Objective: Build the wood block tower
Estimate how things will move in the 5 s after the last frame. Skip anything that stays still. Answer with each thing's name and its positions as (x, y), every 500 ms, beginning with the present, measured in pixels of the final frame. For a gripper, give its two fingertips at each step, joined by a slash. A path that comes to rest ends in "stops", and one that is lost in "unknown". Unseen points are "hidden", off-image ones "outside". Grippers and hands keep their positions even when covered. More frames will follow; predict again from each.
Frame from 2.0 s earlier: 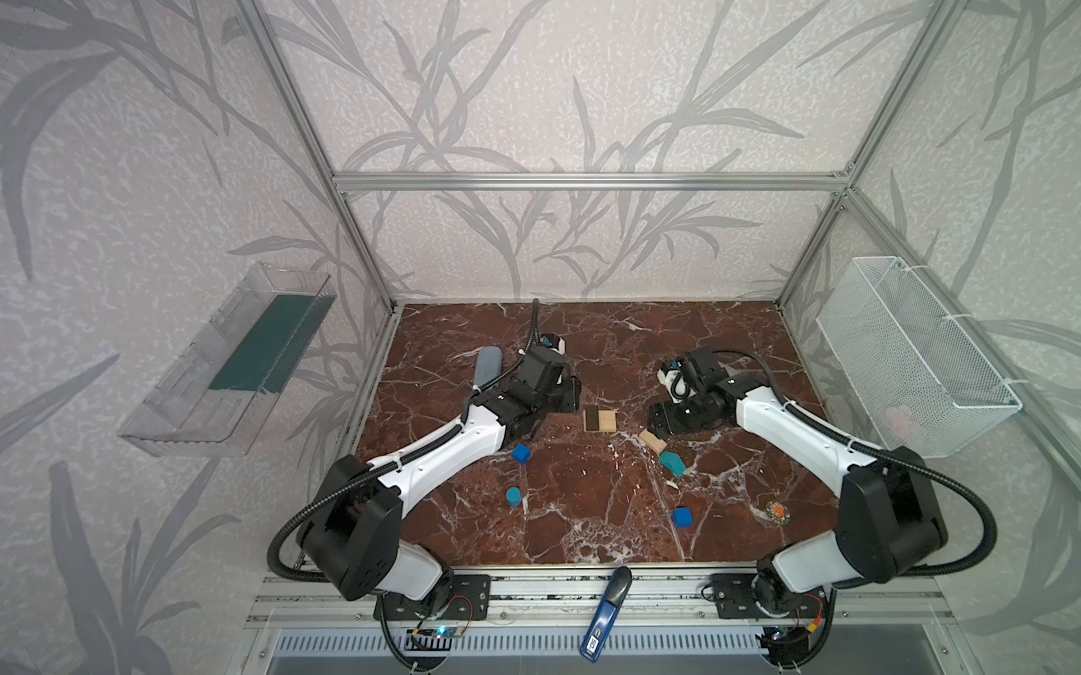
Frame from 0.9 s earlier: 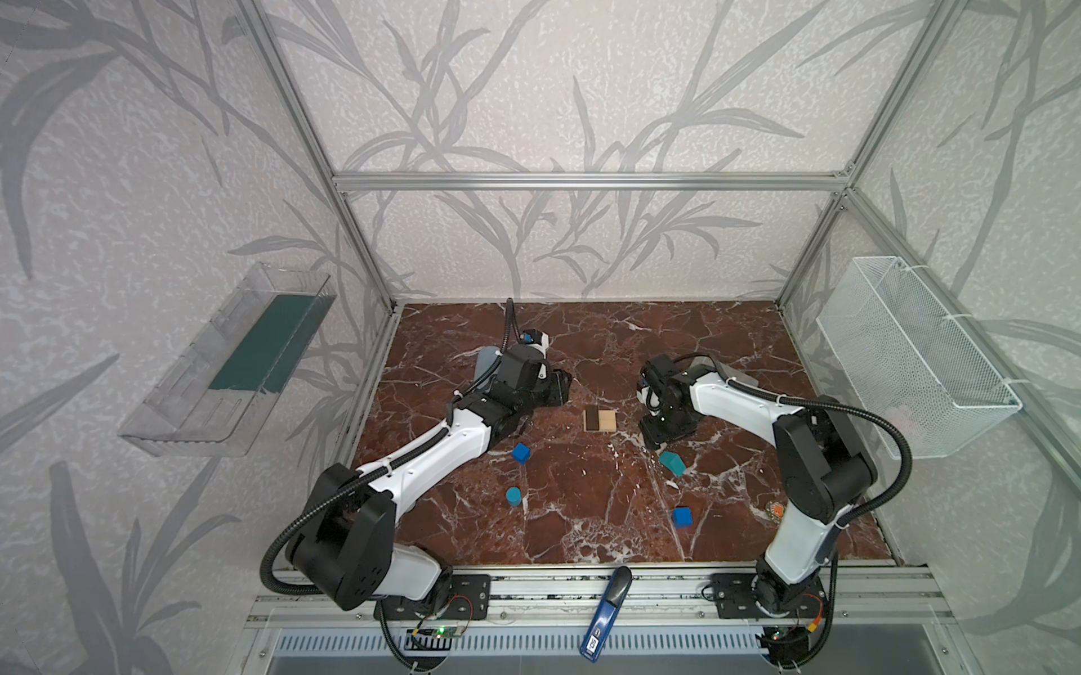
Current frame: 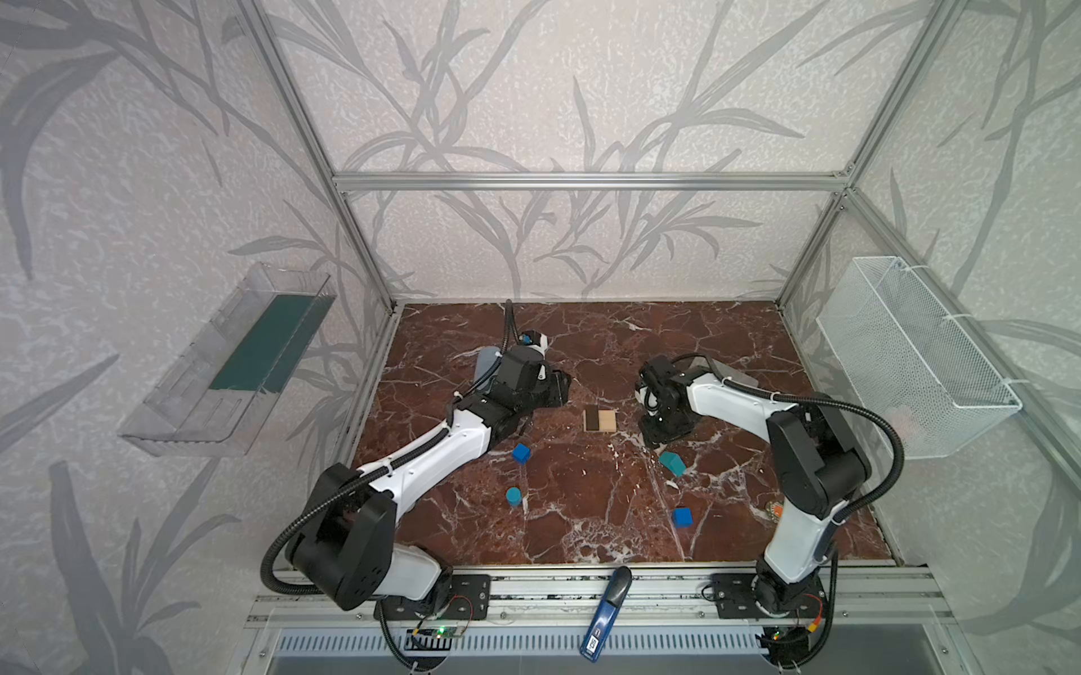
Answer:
robot's right gripper: (645, 444)/(663, 437) (649, 443)/(659, 439) (636, 432)/(646, 429) (616, 419)/(626, 417) (607, 417)/(617, 417) (603, 415)/(613, 415) (602, 415)/(613, 415) (600, 416)/(611, 417) (598, 416)/(611, 417) (598, 414)/(612, 415) (598, 403)/(612, 405)

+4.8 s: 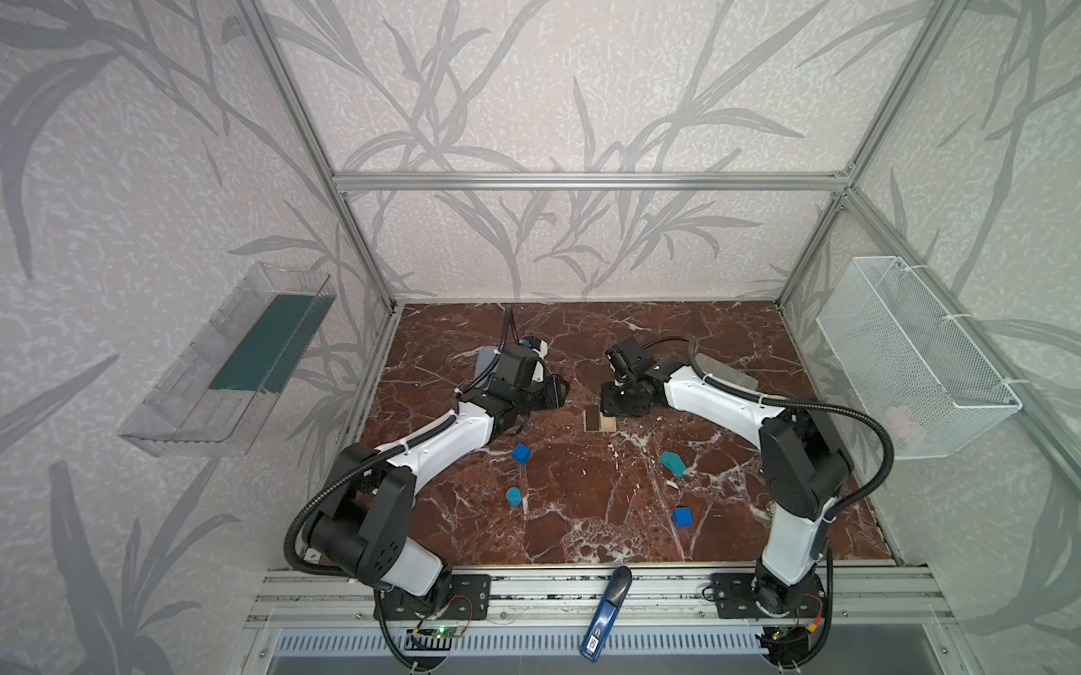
robot's left gripper: (554, 388)/(569, 386) (569, 397)/(577, 396) (575, 409)/(581, 408) (577, 412)/(586, 411) (582, 413)/(588, 412) stops

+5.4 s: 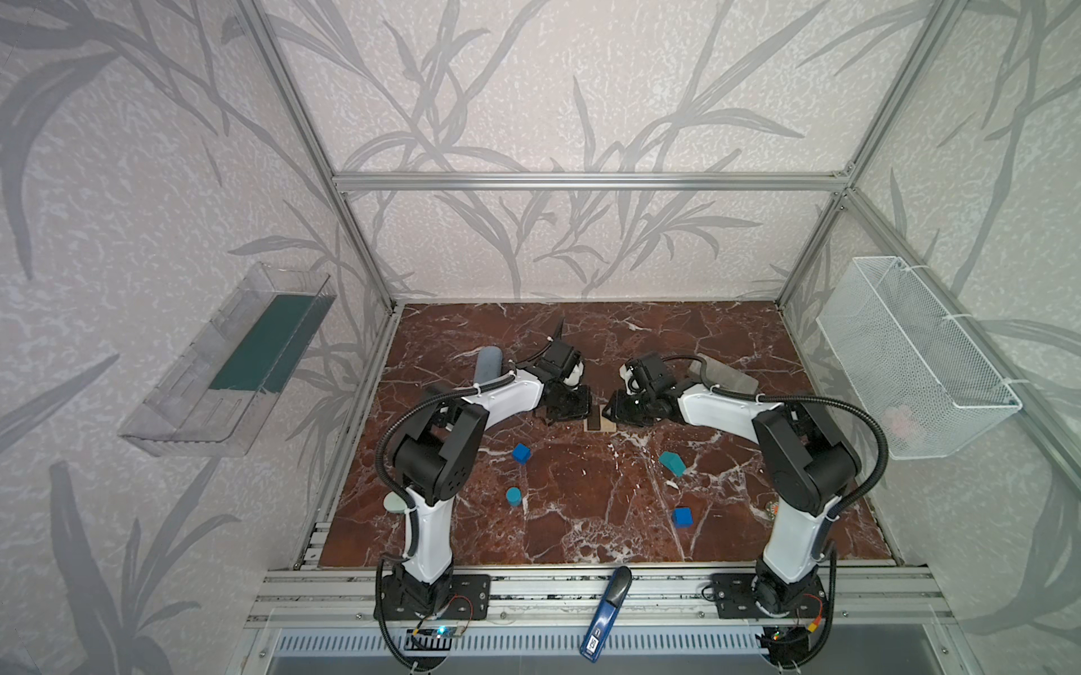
robot's left gripper: (588, 415)/(593, 414) (587, 415)/(592, 414) (587, 413)/(592, 412) (587, 413)/(592, 413) (587, 412)/(592, 411) (586, 408)/(592, 407) (563, 409)/(570, 409) (527, 439)/(546, 437) (515, 449)/(538, 442) (511, 465)/(533, 453) (511, 457)/(532, 444)
robot's right gripper: (603, 413)/(613, 415) (603, 413)/(612, 416) (604, 413)/(612, 415) (605, 414)/(611, 415) (604, 414)/(615, 417) (609, 409)/(623, 412) (629, 404)/(643, 407) (642, 401)/(657, 404) (661, 399)/(677, 403) (666, 401)/(683, 405) (669, 403)/(686, 407)

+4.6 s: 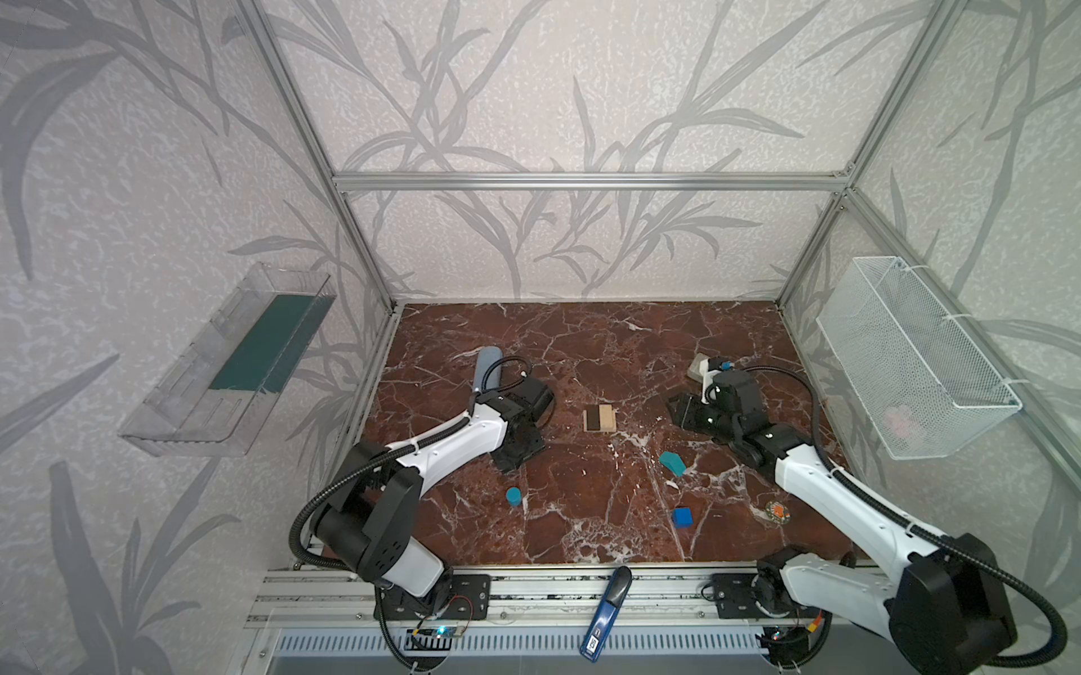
robot's left gripper: (512, 463)/(533, 451) (512, 457)/(532, 444) (513, 459)/(533, 446) (516, 459)/(531, 450) (517, 458)/(528, 451) (511, 459)/(527, 451) (515, 456)/(523, 452) (518, 447)/(527, 444) (549, 408)/(559, 406) (575, 404)/(584, 403) (584, 409)/(593, 409)

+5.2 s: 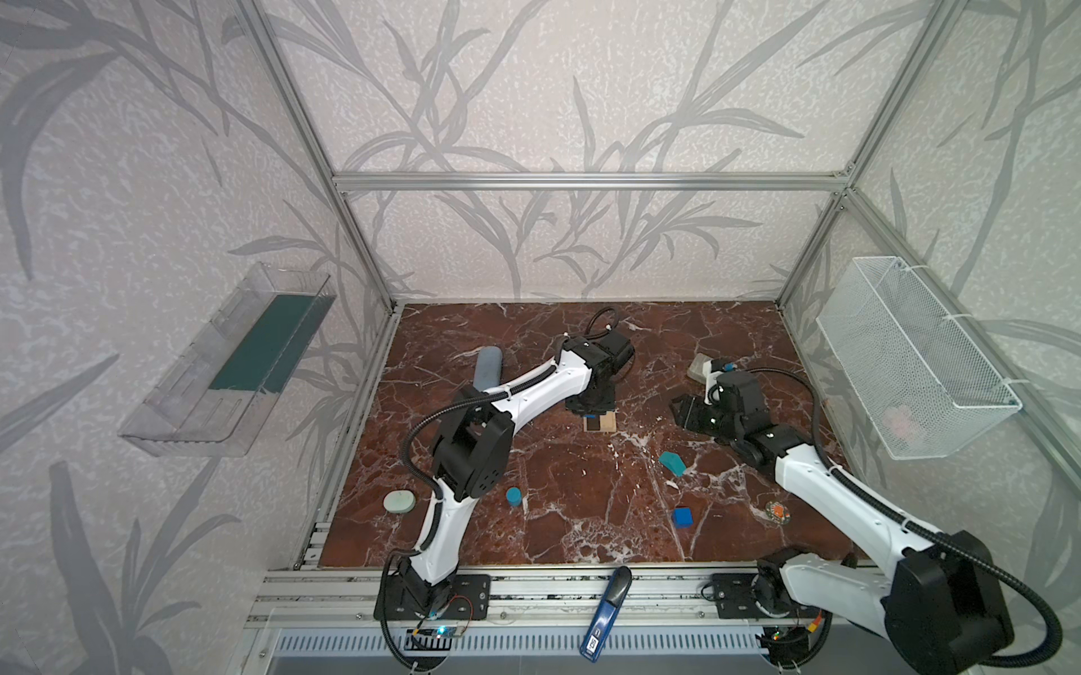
robot's left gripper: (588, 410)/(597, 410) (591, 412)/(600, 413) (592, 413)/(601, 414) (592, 414)/(601, 414) (593, 413)/(602, 413) (592, 413)/(601, 413) (592, 413)/(601, 413) (589, 413)/(603, 414) (587, 413)/(606, 415) (582, 383)/(595, 383) (573, 406)/(573, 406)
robot's right gripper: (670, 403)/(686, 407) (672, 402)/(688, 407) (672, 403)/(688, 408) (673, 403)/(689, 408) (673, 403)/(689, 408) (673, 403)/(689, 408) (674, 403)/(690, 407) (674, 403)/(690, 408) (673, 404)/(689, 408) (667, 403)/(681, 407) (648, 415)/(648, 415)

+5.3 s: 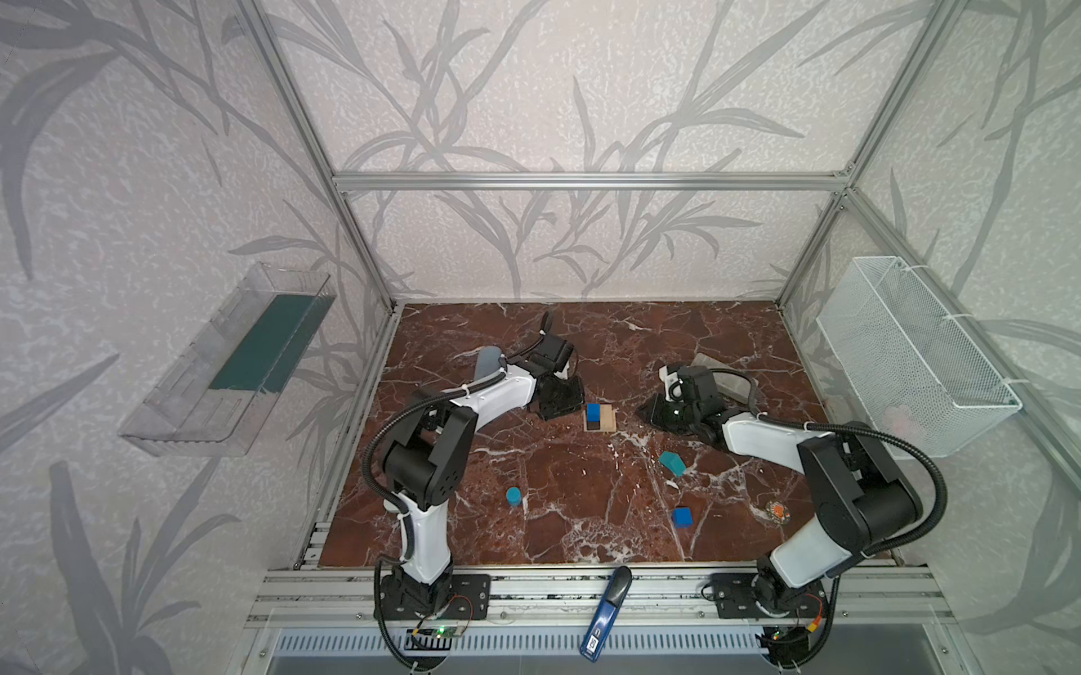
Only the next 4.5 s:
robot's right gripper: (636, 411)/(636, 411) (625, 409)/(625, 409) (619, 410)/(619, 410) stops

